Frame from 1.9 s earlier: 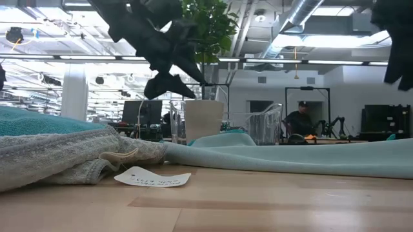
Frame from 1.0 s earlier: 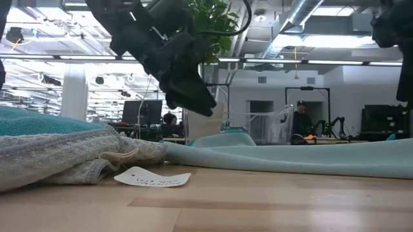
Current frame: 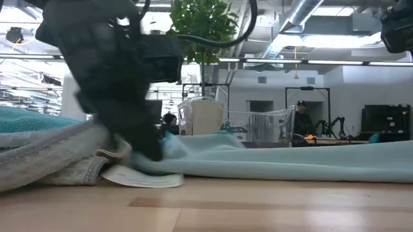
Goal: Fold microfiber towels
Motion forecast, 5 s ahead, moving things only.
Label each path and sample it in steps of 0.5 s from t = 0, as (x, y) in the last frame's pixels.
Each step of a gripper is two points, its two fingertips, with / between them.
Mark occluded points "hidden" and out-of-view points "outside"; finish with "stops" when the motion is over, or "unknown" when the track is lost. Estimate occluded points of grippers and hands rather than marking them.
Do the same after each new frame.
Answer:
robot's left gripper: (154, 160)/(153, 151) (186, 79)/(189, 74) (209, 105)/(212, 102) (178, 120)/(182, 120) (163, 130)/(171, 117) (145, 139)/(165, 116) (151, 151)/(172, 128) (166, 141)/(173, 132) (181, 126)/(181, 125) stops
robot's right gripper: outside (408, 102)/outside (395, 105)/(408, 121) (394, 105)/(408, 121) (391, 105)/(403, 120) (391, 106)/(403, 120) (391, 106)/(403, 120) (391, 107)/(404, 121) (377, 112)/(390, 118) (366, 123)/(367, 123) (376, 141)/(375, 141)

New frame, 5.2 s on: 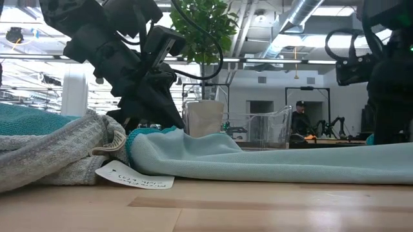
light blue microfiber towel: (279, 160) (279, 160) (279, 154) (294, 156) (291, 159) (289, 161) stops
robot's left gripper: (181, 125)/(181, 125) (182, 125)/(182, 125) (199, 99)/(199, 99) (189, 119)/(189, 119) (187, 123)/(191, 118) (163, 119)/(175, 103) (193, 54)/(199, 29) (170, 103)/(171, 101) (173, 122)/(173, 122) (153, 168)/(153, 168) (152, 169)/(152, 169)
robot's right gripper: (377, 148)/(376, 148) (373, 147)/(373, 147) (381, 121)/(381, 121) (403, 114)/(403, 114) (403, 124)/(404, 123) (410, 100)/(411, 107) outside outside outside outside outside

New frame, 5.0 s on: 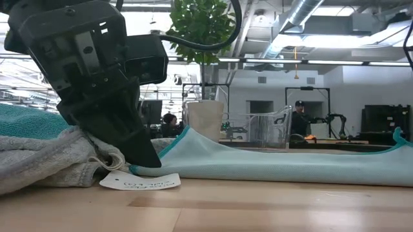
light blue microfiber towel: (287, 164) (288, 164) (289, 164) (289, 164) (292, 163) (296, 162) stops
robot's left gripper: (152, 169)/(152, 169) (163, 165)/(163, 165) stops
robot's right gripper: outside outside outside outside outside (408, 113)/(403, 114) (369, 136)/(363, 136) (350, 146)/(342, 145) (325, 143)/(312, 142) (318, 88)/(295, 97) outside/(410, 123)

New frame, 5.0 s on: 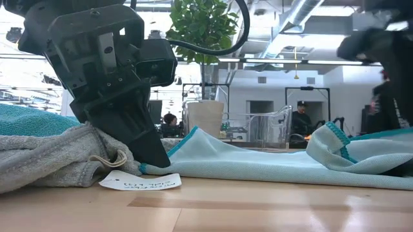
robot's left gripper: (165, 163)/(165, 163) (167, 163)/(167, 163) (170, 161)/(170, 161) (170, 162)/(170, 162) (170, 162)/(170, 162) (171, 162)/(171, 162) (171, 162)/(171, 162) (173, 162)/(173, 162) (174, 162)/(174, 162) (199, 109)/(199, 109) (281, 70)/(281, 70)
robot's right gripper: outside/(410, 123) outside outside outside (370, 135)/(369, 134) (302, 122)/(300, 121) (283, 122)/(276, 120) (281, 66)/(275, 69) (374, 112)/(355, 112) (351, 144)/(339, 138) (338, 144)/(335, 142)

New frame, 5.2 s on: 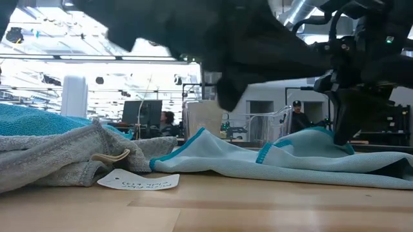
light blue microfiber towel: (294, 160) (294, 160) (293, 160) (291, 159) (289, 159) (287, 159) stops
robot's left gripper: (336, 66)/(336, 66) (322, 139)/(322, 139) (300, 159)/(300, 159) (290, 166)/(290, 166) (286, 169)/(286, 169) (285, 170)/(285, 170) stops
robot's right gripper: (338, 144)/(337, 144) (338, 144)/(338, 144) (330, 138)/(329, 138) (321, 139)/(314, 137) (330, 128)/(322, 127) (339, 155)/(332, 151) (329, 153)/(326, 151) (315, 146)/(315, 146) (340, 155)/(332, 153) (319, 151)/(315, 149) (320, 147)/(319, 147)

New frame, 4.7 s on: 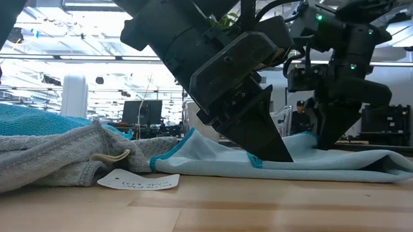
light blue microfiber towel: (285, 159) (283, 158) (278, 156) (282, 159) (283, 159) (287, 161) (297, 164) (304, 168) stops
robot's left gripper: (283, 172)/(283, 172) (283, 171)/(283, 171) (282, 170)/(282, 170) (281, 171)/(281, 171) (282, 172)/(282, 172) (286, 161)/(286, 161) (313, 113)/(313, 113) (289, 154)/(289, 154) (279, 163)/(279, 163) stops
robot's right gripper: (321, 152)/(318, 151) (312, 140)/(310, 139) (302, 128)/(296, 125) (311, 120)/(299, 112) (338, 103)/(330, 106) (390, 173)/(382, 172) outside (386, 99)/(373, 103) (337, 125)/(318, 128) (335, 185)/(318, 179) (340, 134)/(339, 134)

